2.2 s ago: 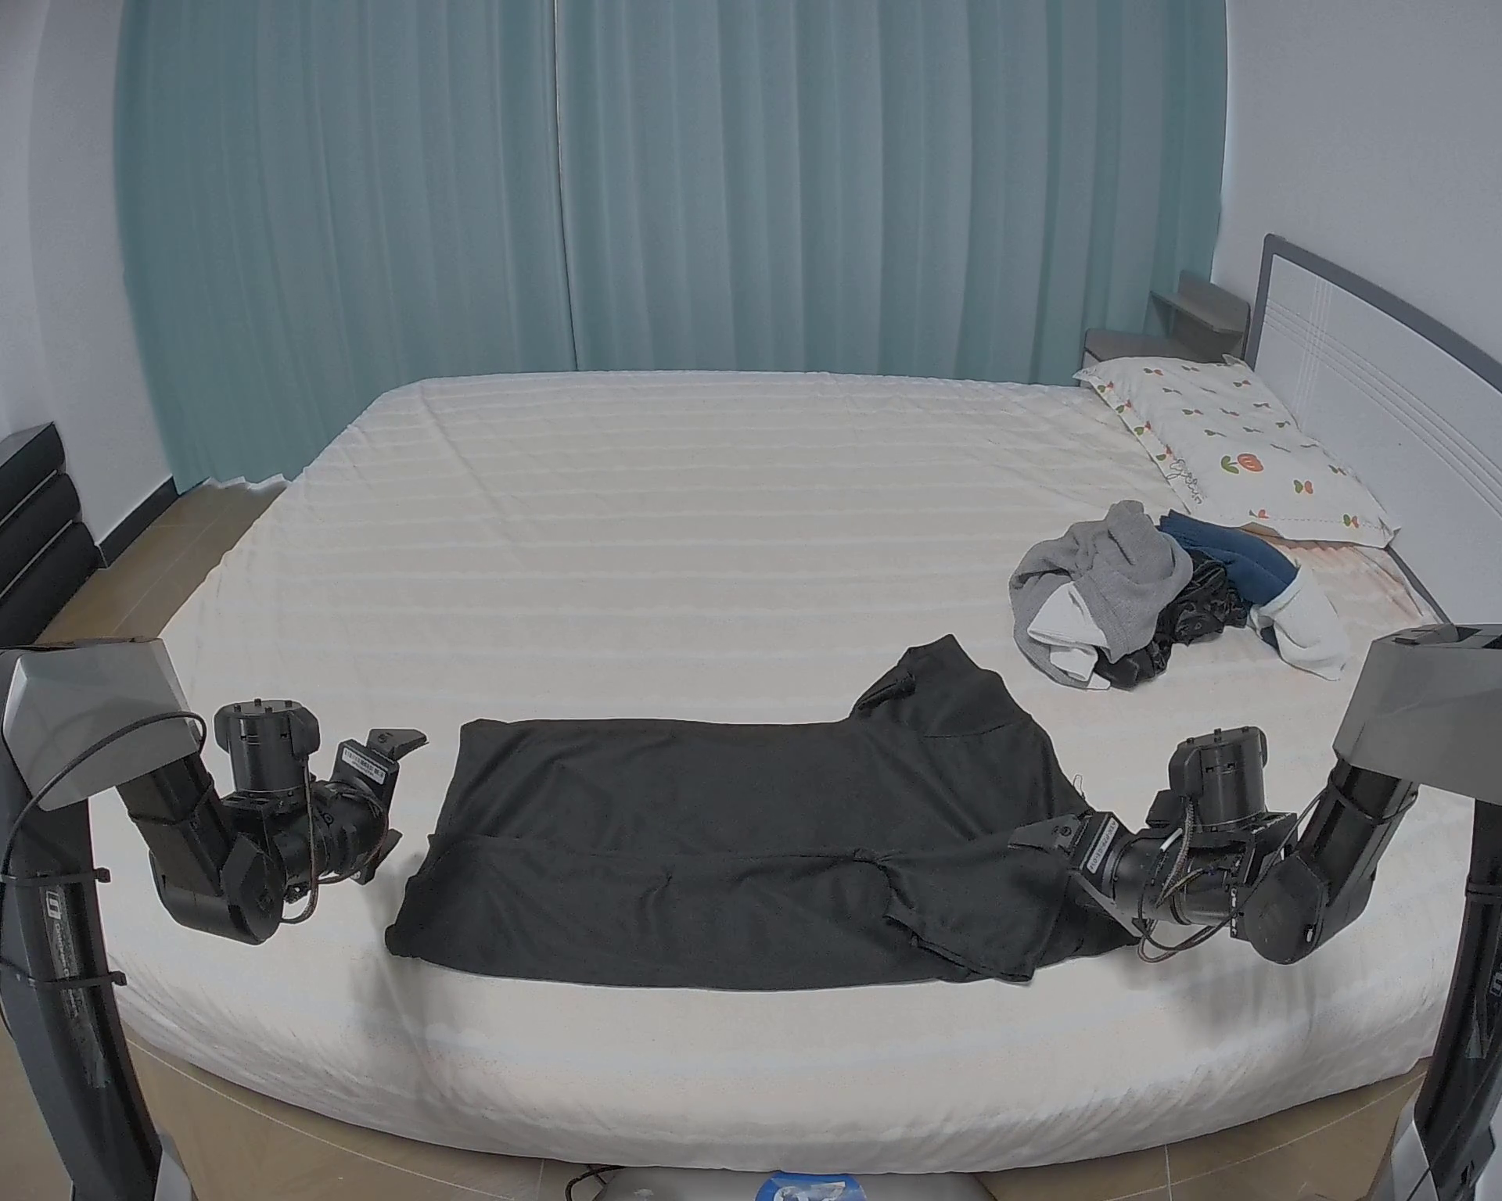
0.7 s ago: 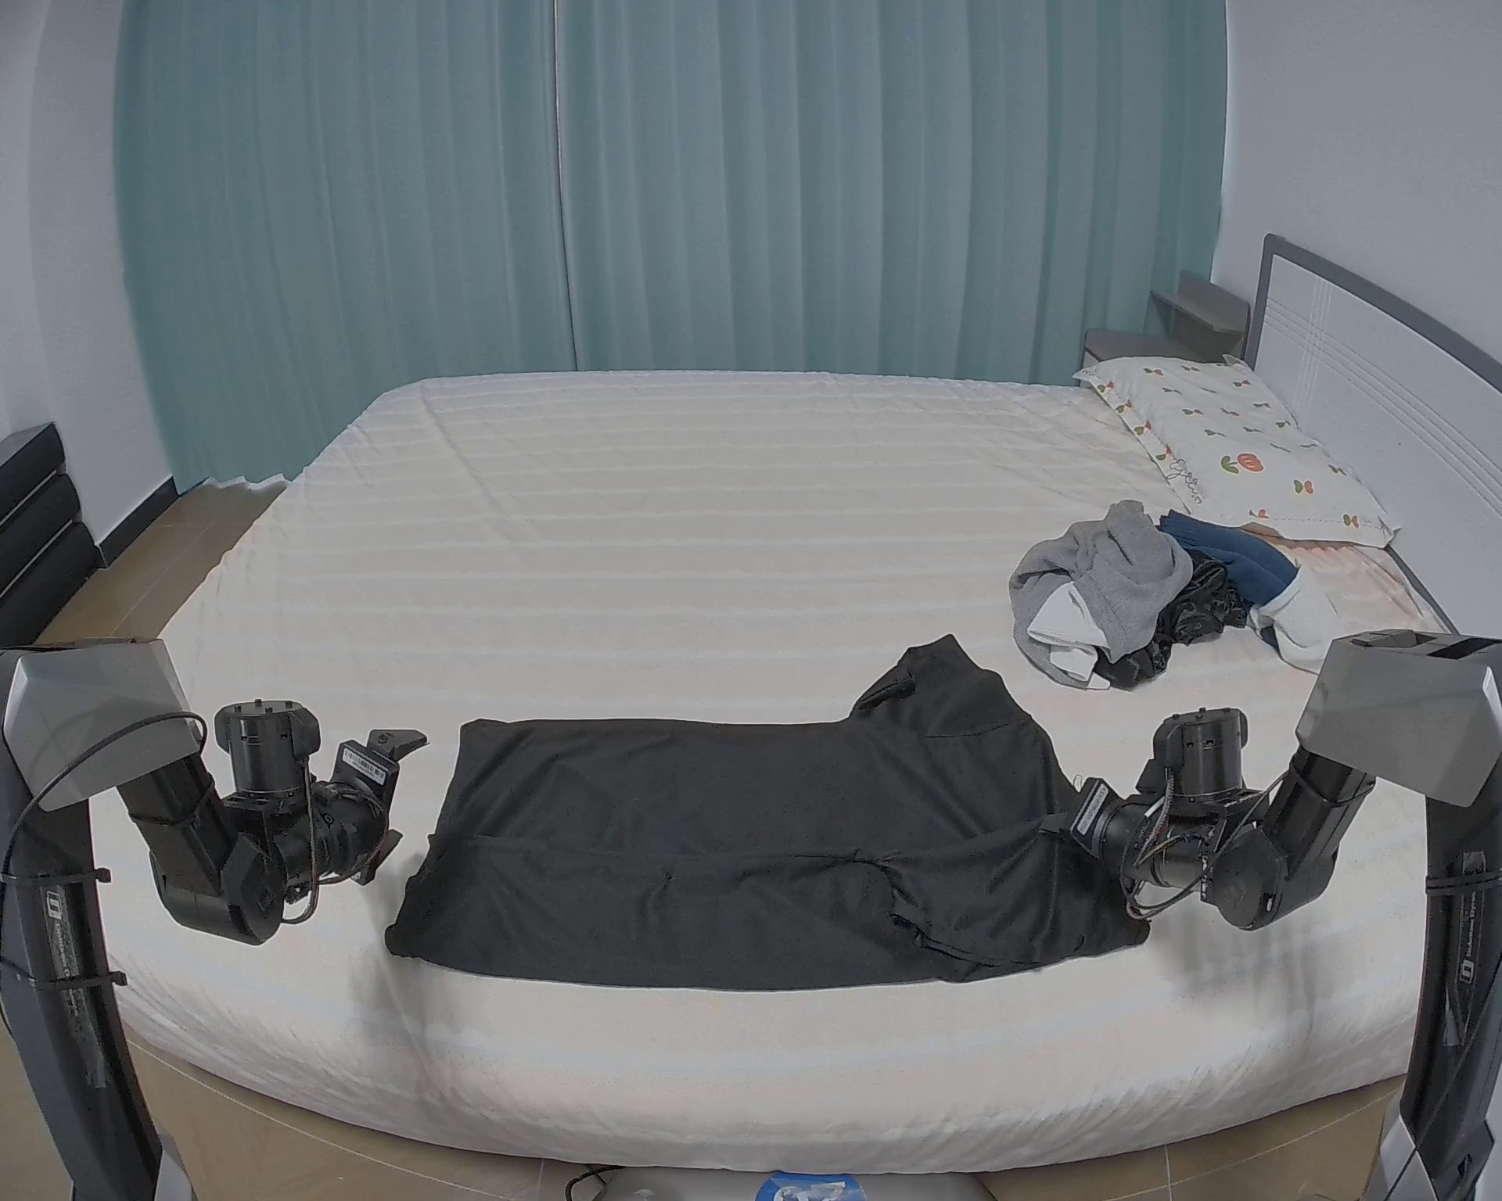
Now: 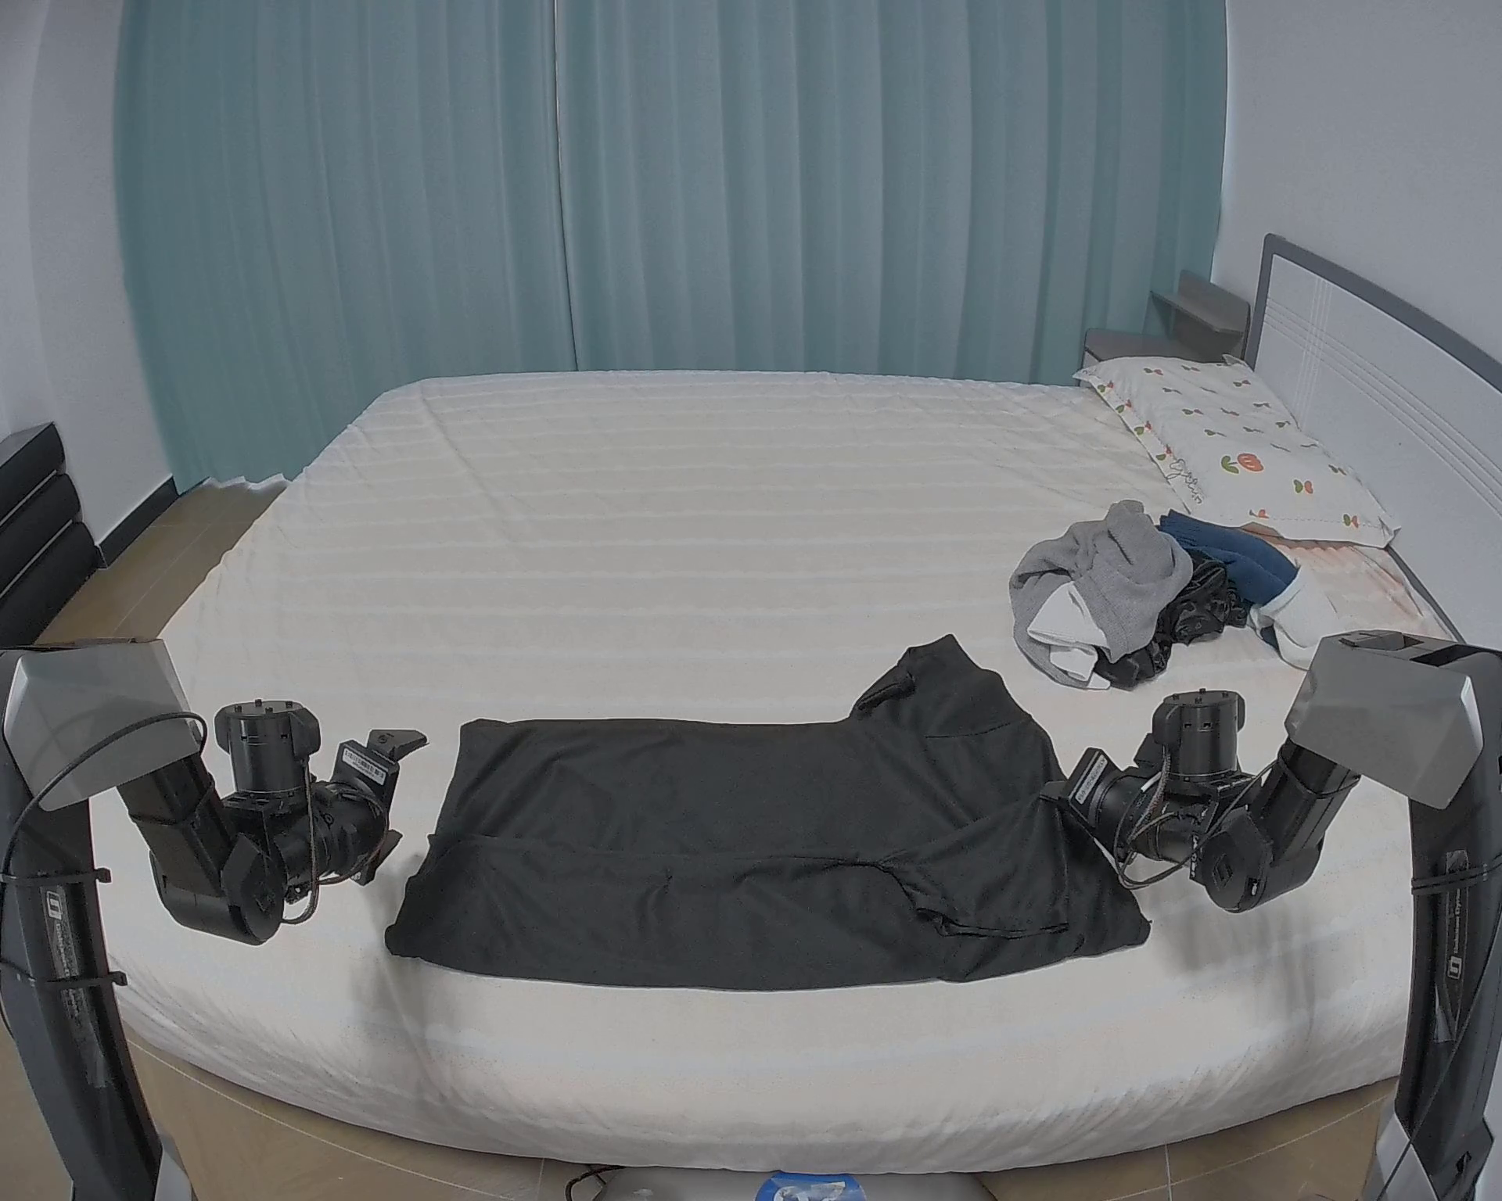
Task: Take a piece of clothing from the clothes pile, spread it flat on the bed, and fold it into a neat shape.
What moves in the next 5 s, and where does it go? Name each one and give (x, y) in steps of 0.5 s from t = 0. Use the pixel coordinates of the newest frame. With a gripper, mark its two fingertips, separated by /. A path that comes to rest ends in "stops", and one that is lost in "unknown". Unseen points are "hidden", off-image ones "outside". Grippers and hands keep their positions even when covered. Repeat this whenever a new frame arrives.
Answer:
black T-shirt: (781, 840) (781, 840) (781, 823) (781, 808) stops
robot's right gripper: (1049, 780)/(1052, 784) (1038, 740)/(1088, 801) (1011, 819)/(1065, 886) (976, 826)/(1031, 896) (956, 816)/(1012, 887) (952, 816)/(1010, 886) (988, 846)/(992, 850) (1025, 844)/(1029, 848) (1034, 863)/(1038, 867) (1015, 834)/(1079, 892) (1040, 790)/(1101, 856)

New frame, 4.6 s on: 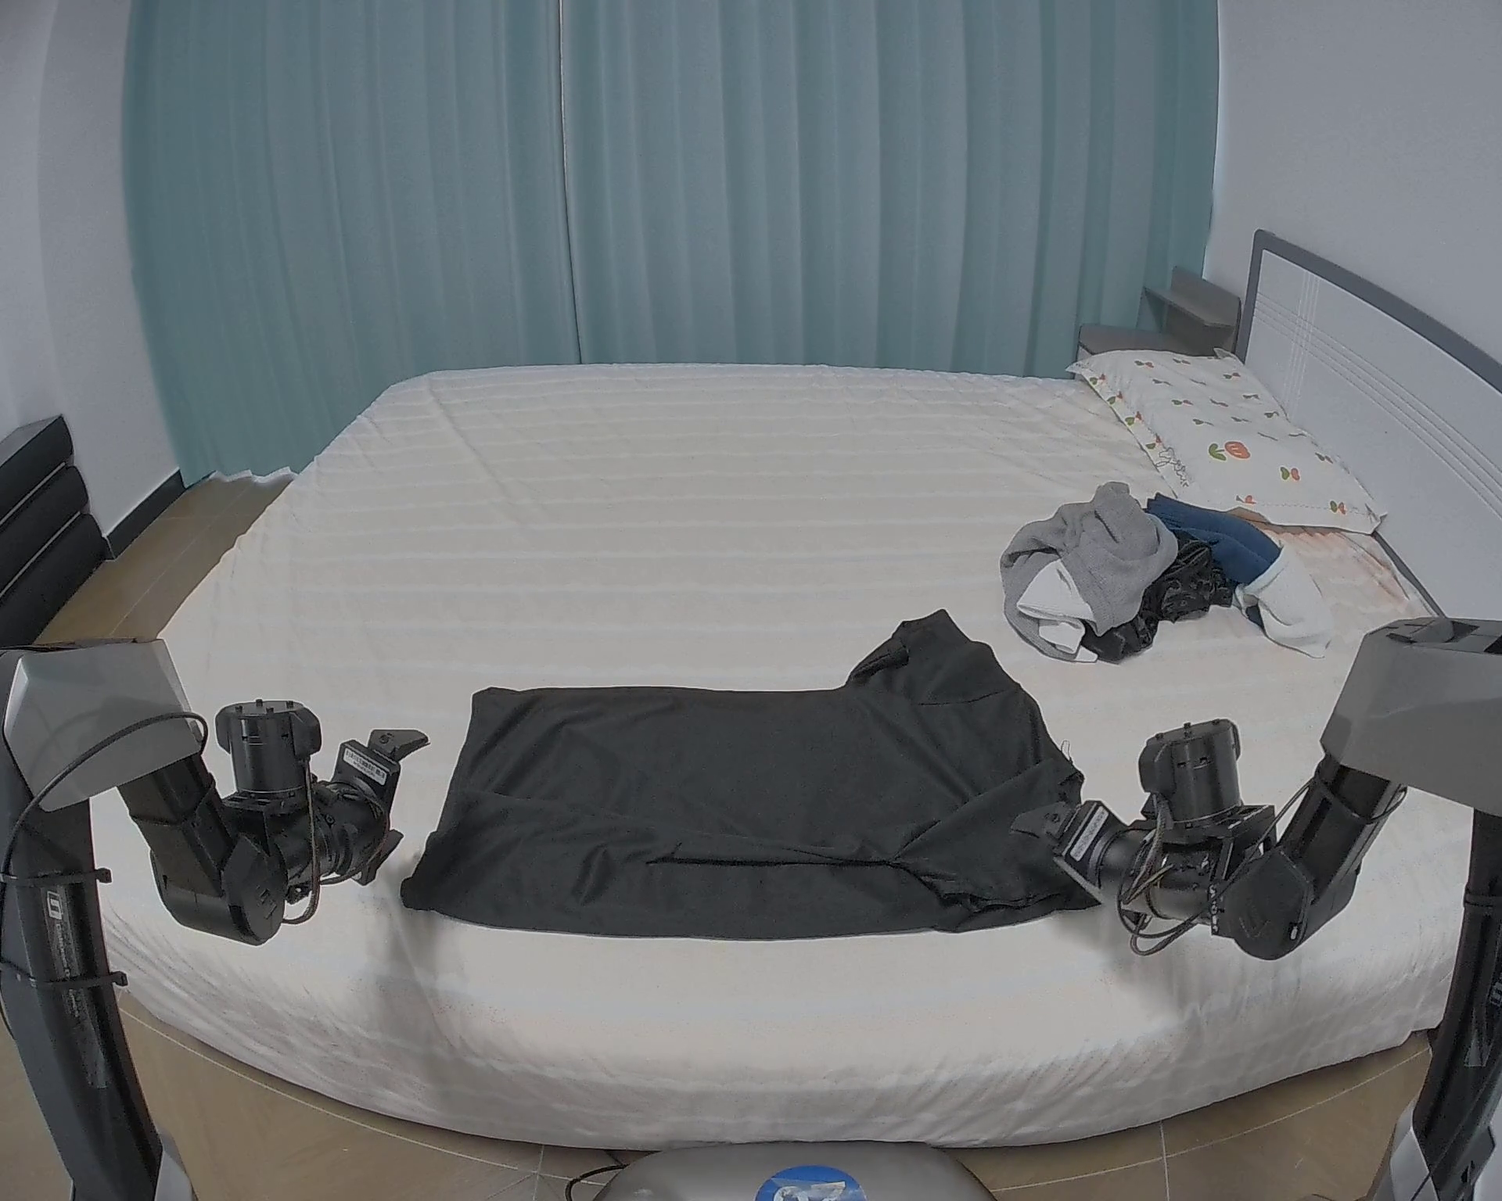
black T-shirt: (781, 800) (781, 800) (781, 800) (781, 800) (782, 804) (783, 827) (784, 844) stops
robot's left gripper: (397, 830)/(422, 738) (397, 829)/(421, 738) (397, 829)/(422, 738) (397, 830)/(422, 738) (397, 827)/(421, 736) (401, 817)/(427, 727) (430, 847)/(491, 790) (436, 857)/(505, 805) (458, 848)/(473, 836) (439, 852)/(442, 848) (445, 856)/(449, 853)
robot's right gripper: (1027, 813)/(1095, 876) (1037, 791)/(1097, 856) (1065, 847)/(1068, 850) (1065, 823)/(1107, 865) (1095, 731)/(1139, 810) (1087, 739)/(1129, 817) (1077, 751)/(1121, 827) (1070, 755)/(1115, 830) (1064, 747)/(1110, 821) (1055, 737)/(1102, 808) (1032, 760)/(1084, 822)

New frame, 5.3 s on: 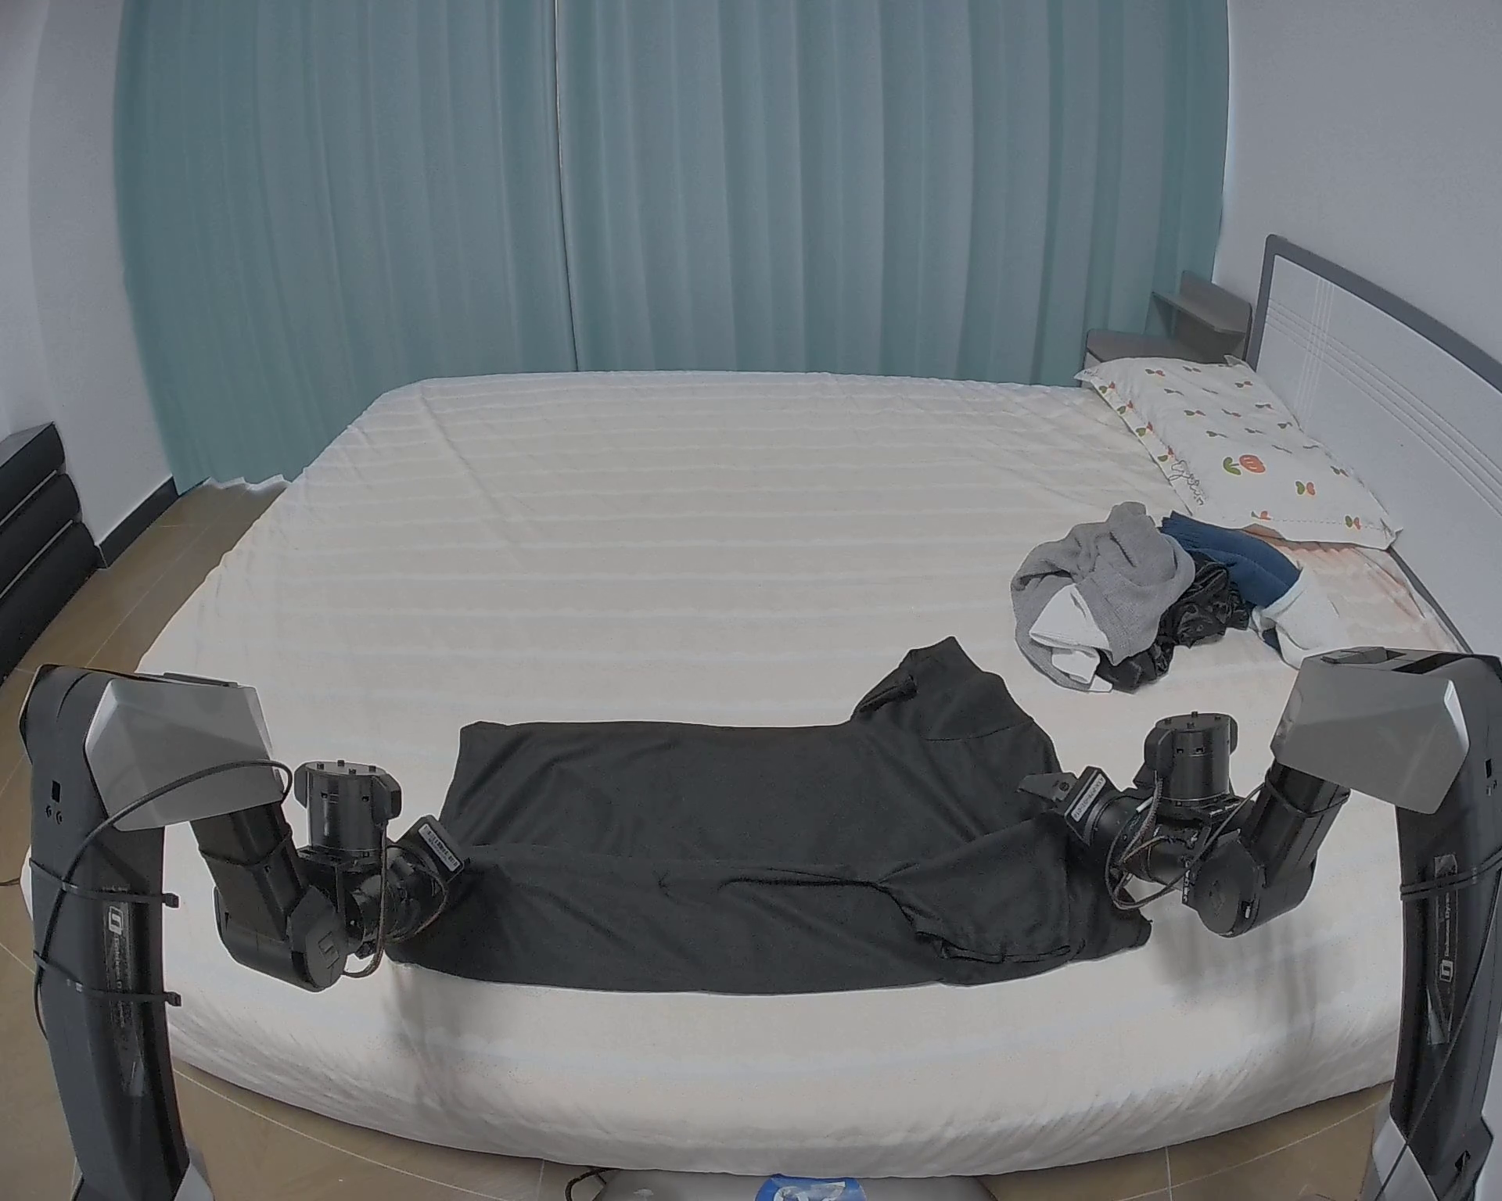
black T-shirt: (784, 844) (784, 844) (784, 844) (784, 844) (784, 844) (783, 844) (782, 844) (781, 844) (781, 833) (781, 815) (781, 812)
robot's left gripper: (446, 857)/(450, 853) (446, 857)/(450, 854) (432, 869)/(464, 836) (393, 884)/(448, 816) (396, 946)/(466, 898) (402, 932)/(414, 925) (395, 934)/(400, 932) (347, 906)/(425, 859) (409, 915)/(477, 843) (455, 965)/(525, 893) (456, 940)/(525, 871)
robot's right gripper: (1028, 775)/(1072, 824) (1064, 799)/(1067, 802) (1055, 774)/(1092, 819) (1084, 748)/(1127, 819) (1087, 756)/(1131, 828) (1088, 767)/(1133, 838) (1088, 772)/(1134, 842) (1088, 739)/(1138, 808) (1087, 781)/(1134, 859) (1058, 811)/(1101, 895) (1044, 825)/(1090, 906)

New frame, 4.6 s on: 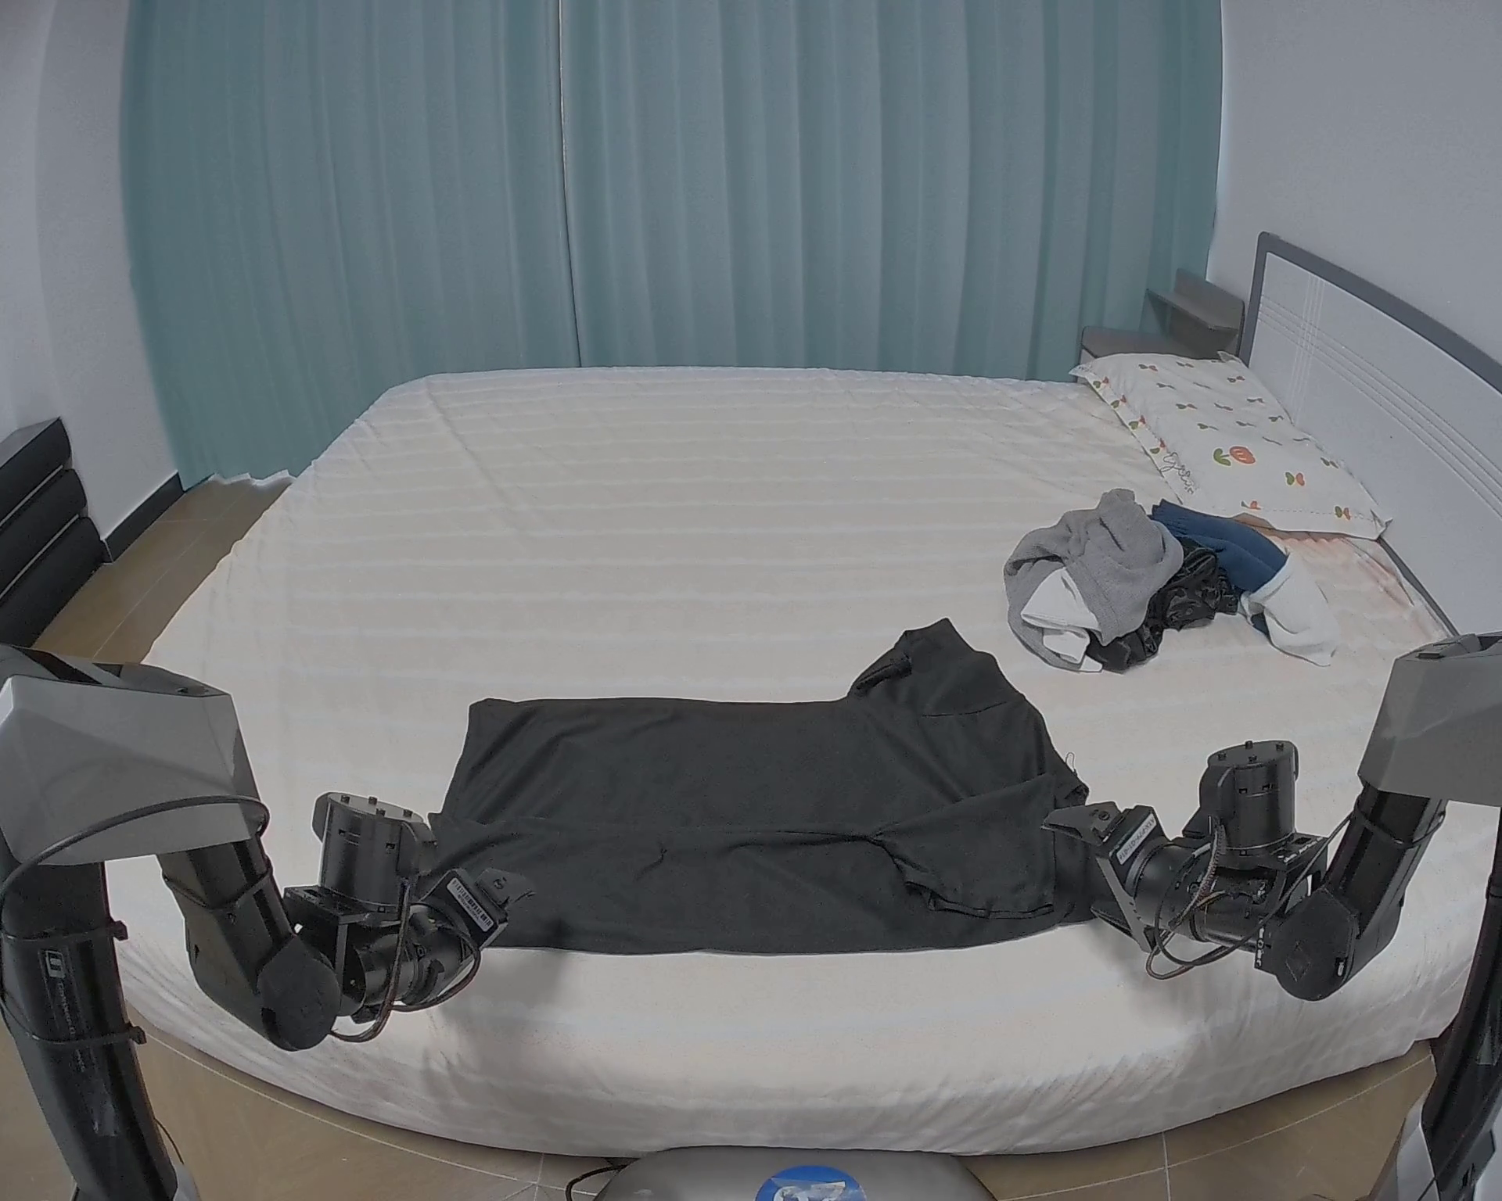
black T-shirt: (781, 812) (781, 812) (781, 812) (781, 812) (784, 812) (786, 812) (791, 844) (793, 868) (793, 875) (793, 875) (793, 903)
robot's left gripper: (457, 958)/(526, 886) (451, 935)/(519, 866) (478, 899)/(482, 895) (478, 898)/(481, 894) (475, 902)/(479, 898) (457, 906)/(461, 903) (445, 960)/(450, 957) (446, 987)/(452, 985) (405, 1000)/(496, 959) (388, 945)/(471, 894) (397, 931)/(471, 868)
robot's right gripper: (1055, 810)/(1098, 894) (1040, 833)/(1088, 912) (1002, 866)/(1059, 937) (1011, 875)/(1030, 895) (1033, 885)/(1036, 888) (1055, 894)/(1058, 898) (1064, 947)/(1068, 950) (1065, 974)/(1070, 977) (1041, 934)/(1116, 980) (1127, 813)/(1186, 876) (1135, 784)/(1178, 859)

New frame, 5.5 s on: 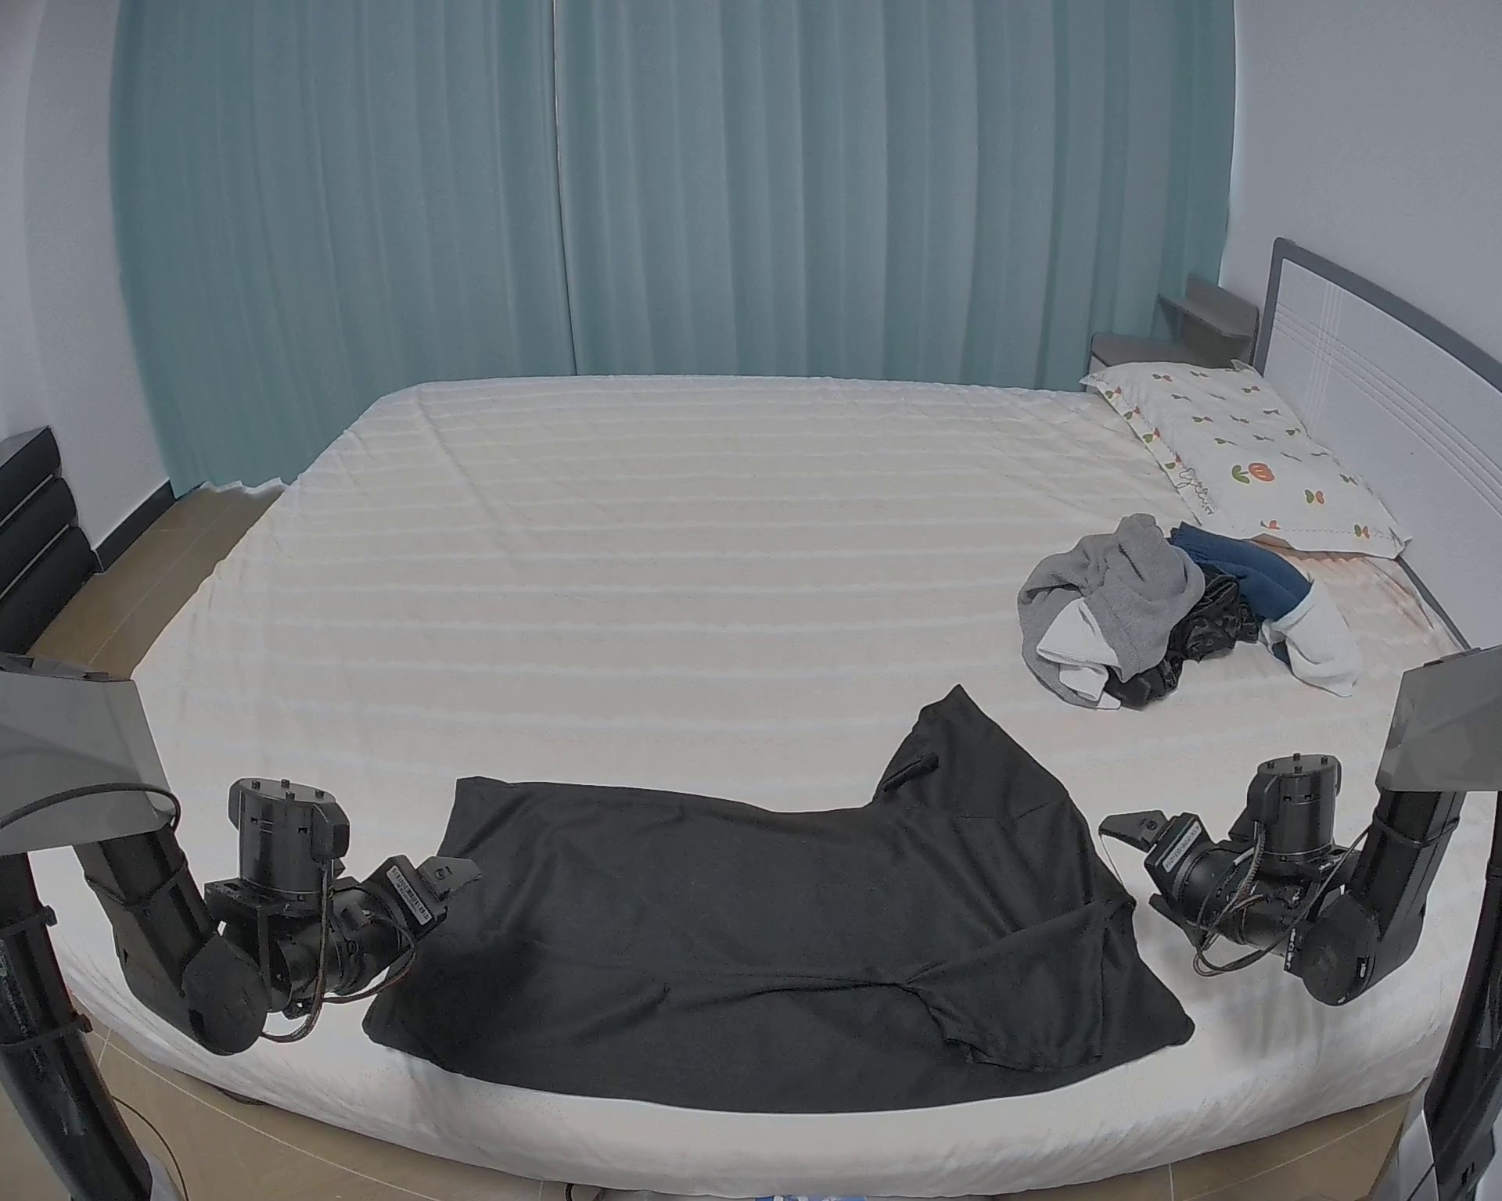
black T-shirt: (793, 934) (819, 931) (821, 934) (819, 903) (819, 924) stops
robot's left gripper: (400, 931)/(473, 869) (401, 931)/(471, 864) (420, 869)/(483, 796) (433, 870)/(496, 799) (439, 845)/(501, 773) (438, 814)/(506, 753) (467, 791)/(538, 740) (491, 791)/(530, 764) (481, 761)/(486, 757) stops
robot's right gripper: (1110, 815)/(1156, 888) (1101, 820)/(1148, 892) (1097, 825)/(1144, 895) (1095, 827)/(1143, 898) (1091, 829)/(1139, 900) (1090, 831)/(1138, 901) (1086, 837)/(1135, 906) (1086, 835)/(1135, 904) (1076, 805)/(1124, 875) (1038, 760)/(1094, 823) (1027, 684)/(1086, 733)

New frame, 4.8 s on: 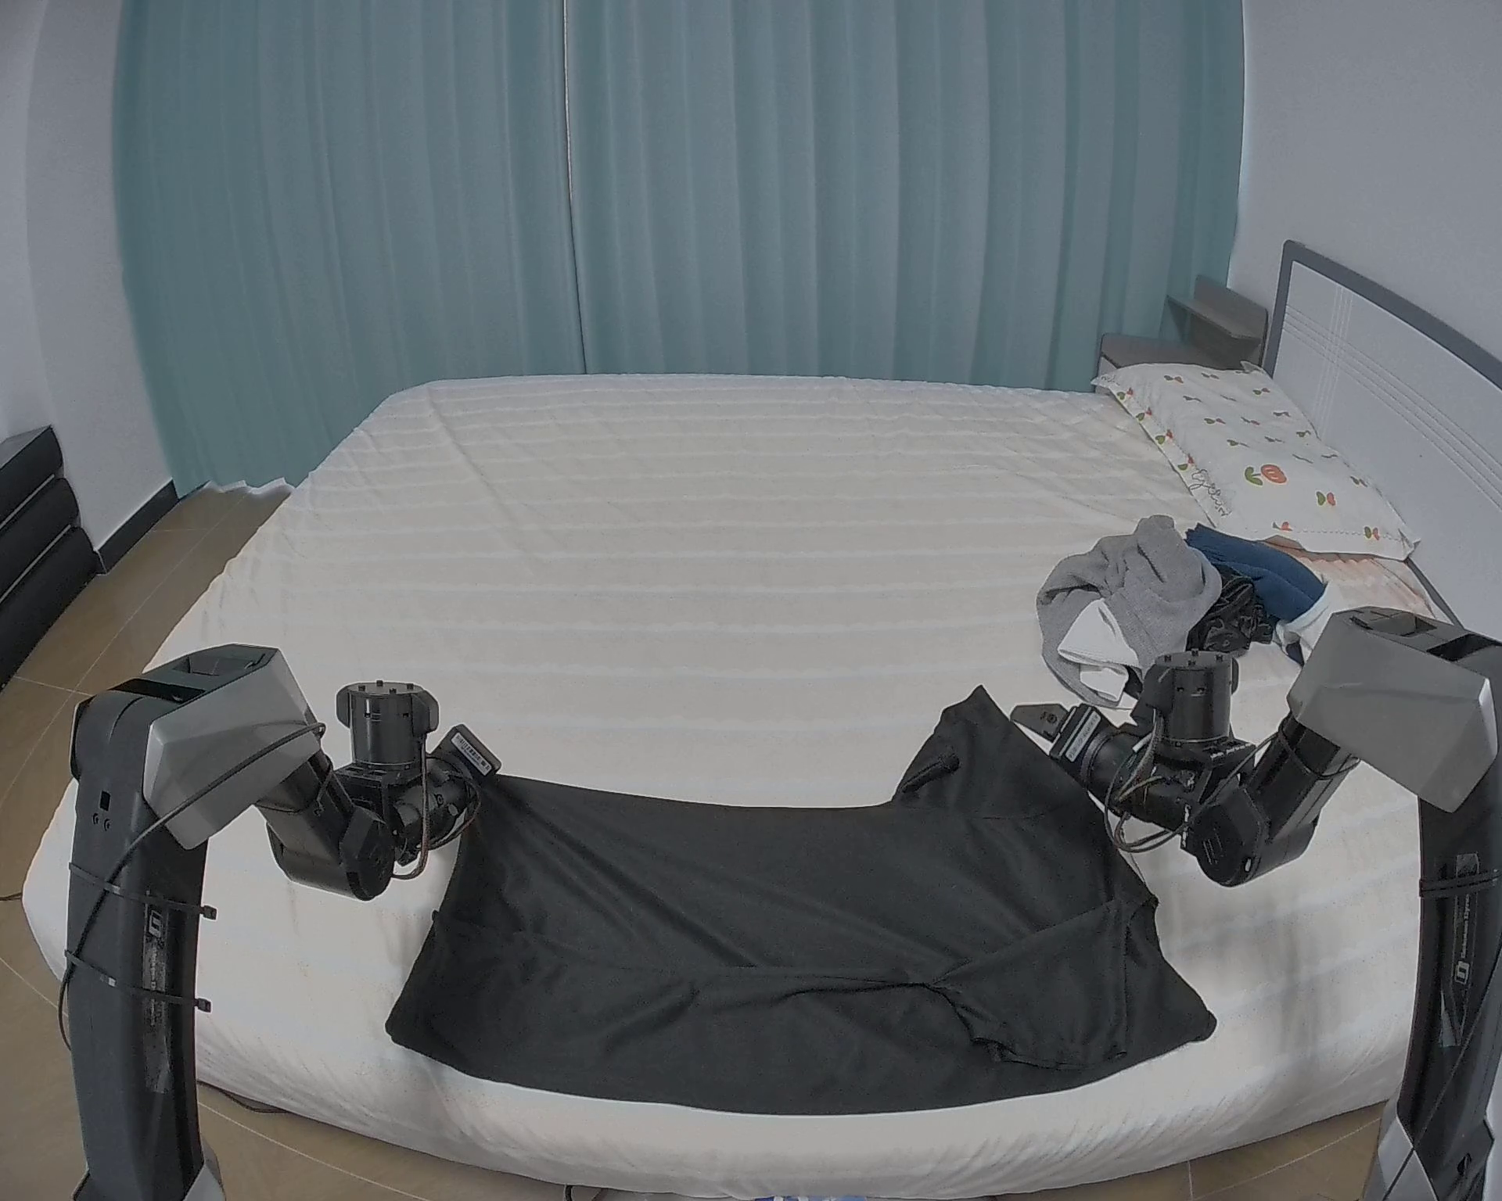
black T-shirt: (814, 931) (814, 931) (814, 931) (810, 926) (805, 920) (800, 915) (802, 919) (802, 924) (800, 929) (798, 943) (801, 966)
robot's left gripper: (476, 765)/(480, 761) (478, 767)/(482, 763) (478, 767)/(483, 762) (478, 760)/(482, 755) (466, 750)/(470, 745) (458, 735)/(461, 730) (454, 736)/(458, 731) (458, 730)/(462, 725) (448, 735)/(451, 730) (438, 780)/(442, 775) (438, 879)/(444, 877)
robot's right gripper: (1024, 704)/(1084, 759) (1032, 699)/(1086, 743) (1019, 733)/(1059, 762) (1062, 725)/(1064, 728) (1087, 706)/(1089, 708) (1097, 692)/(1099, 694) (1097, 719)/(1099, 721) (1082, 710)/(1084, 713) (1104, 705)/(1106, 708) (1123, 765)/(1126, 768) (1134, 863)/(1137, 864)

